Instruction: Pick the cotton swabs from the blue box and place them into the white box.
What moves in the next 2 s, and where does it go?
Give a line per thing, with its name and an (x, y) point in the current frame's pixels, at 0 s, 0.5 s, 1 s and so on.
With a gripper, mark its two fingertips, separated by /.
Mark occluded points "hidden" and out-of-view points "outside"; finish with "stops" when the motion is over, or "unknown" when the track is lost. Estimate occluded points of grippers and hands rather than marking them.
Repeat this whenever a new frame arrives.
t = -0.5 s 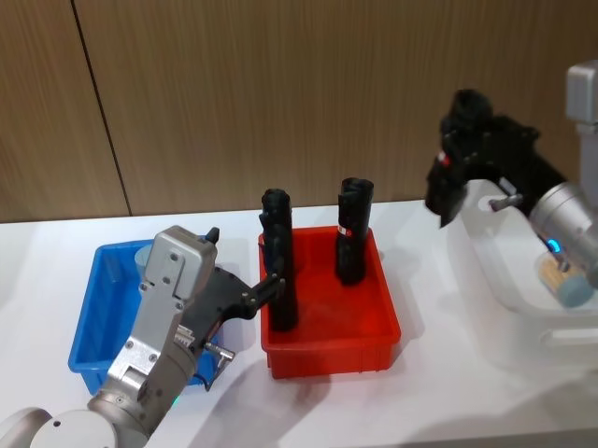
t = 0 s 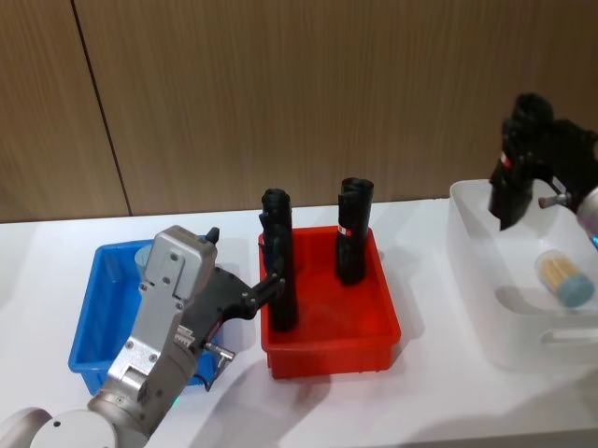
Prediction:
black roll of garbage bags: (520, 160) (546, 190) (548, 271) (536, 267) (534, 266)
robot's right gripper: (508, 122)/(533, 114) (529, 151)/(558, 144) (524, 164)/(580, 150) (525, 166)/(586, 151) (526, 166)/(587, 151)

